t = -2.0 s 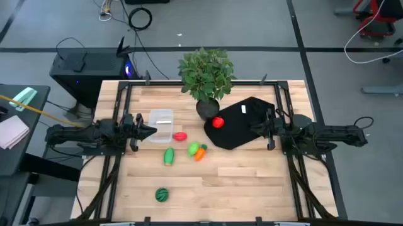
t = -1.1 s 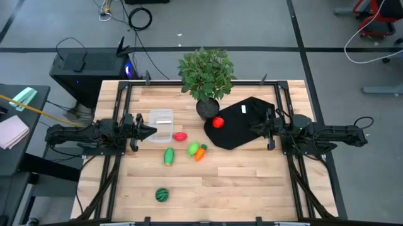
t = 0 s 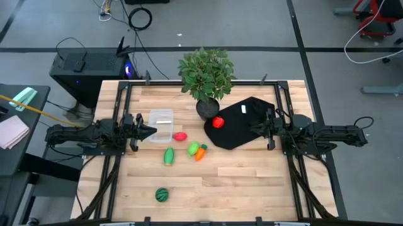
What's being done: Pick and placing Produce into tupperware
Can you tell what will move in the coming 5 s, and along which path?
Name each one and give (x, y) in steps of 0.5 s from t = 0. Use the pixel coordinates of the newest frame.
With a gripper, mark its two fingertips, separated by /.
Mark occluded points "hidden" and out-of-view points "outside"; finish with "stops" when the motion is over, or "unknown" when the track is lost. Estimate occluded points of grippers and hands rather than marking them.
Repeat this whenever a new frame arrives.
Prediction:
robot's left gripper: (157, 130)/(157, 131) (157, 130)/(157, 131) (157, 129)/(156, 131) (156, 129)/(156, 130) (153, 125)/(153, 127) (151, 129)/(151, 131) (149, 139)/(148, 142) (170, 160)/(170, 164) (173, 171)/(174, 181) (161, 183)/(167, 191) (168, 189)/(172, 197)
robot's right gripper: (251, 129)/(251, 127) (251, 129)/(251, 127) (251, 129)/(251, 127) (251, 129)/(251, 127) (254, 124)/(254, 123) (259, 120)/(259, 119) (259, 123)/(259, 121) (257, 125)/(257, 123) (252, 130)/(252, 128) stops

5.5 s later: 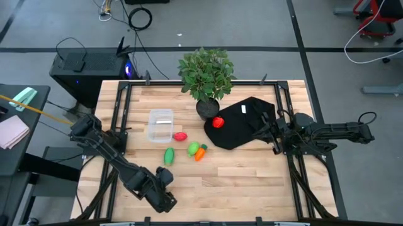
robot's left gripper: (162, 190)/(170, 200) (159, 192)/(168, 203) (159, 189)/(165, 203) (160, 187)/(166, 204) (160, 187)/(163, 204) (162, 187)/(165, 205) (162, 189)/(165, 204) (163, 188)/(166, 202) (169, 182)/(170, 195) (189, 171)/(190, 186) (177, 143)/(179, 157)

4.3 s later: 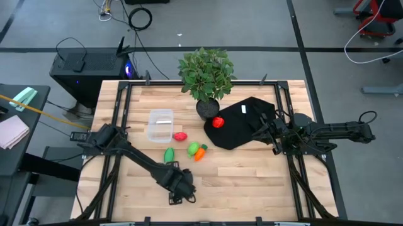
robot's left gripper: (178, 178)/(179, 191) (190, 157)/(191, 171) (168, 123)/(172, 137) (161, 106)/(166, 119) (154, 108)/(160, 120) (158, 115)/(163, 126) (158, 113)/(163, 125) (160, 114)/(164, 126) (160, 114)/(165, 126) (160, 118)/(163, 130) (187, 128)/(189, 142)

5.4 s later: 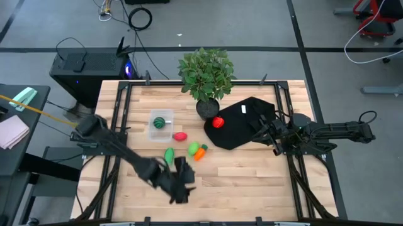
robot's left gripper: (195, 173)/(196, 188) (198, 179)/(201, 193) (187, 171)/(190, 181) (160, 151)/(163, 159) (155, 142)/(161, 145) (162, 154)/(169, 157) (166, 155)/(173, 159) (170, 156)/(174, 159) (169, 158)/(174, 161) (164, 155)/(178, 161) (162, 157)/(175, 161)

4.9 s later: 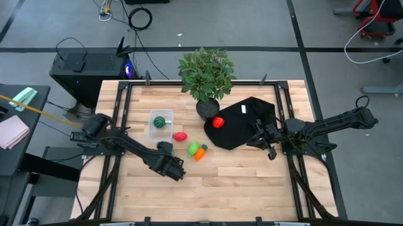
green toy cucumber: (169, 156) hidden hidden hidden hidden hidden hidden hidden hidden hidden (162, 135)
robot's left gripper: (161, 156)/(174, 160) (163, 154)/(176, 159) (165, 154)/(175, 158) (166, 155)/(175, 159) (176, 156)/(185, 162) (165, 138)/(174, 144) (165, 125)/(174, 130) (151, 126)/(160, 131) (159, 123)/(170, 127) (164, 126)/(174, 131) (185, 150)/(192, 159)

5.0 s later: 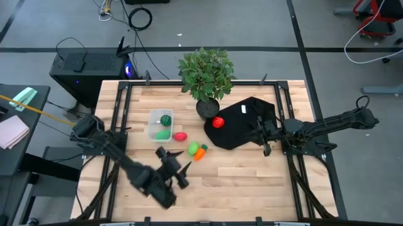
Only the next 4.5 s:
robot's left gripper: (184, 151)/(192, 161) (182, 157)/(188, 167) (180, 160)/(185, 170) stops
robot's right gripper: (243, 138)/(243, 135) (236, 133)/(236, 123) (221, 132)/(226, 118) (222, 126)/(227, 112) (219, 126)/(224, 112) (214, 128)/(219, 114) (213, 130)/(218, 116) (213, 129)/(218, 118) stops

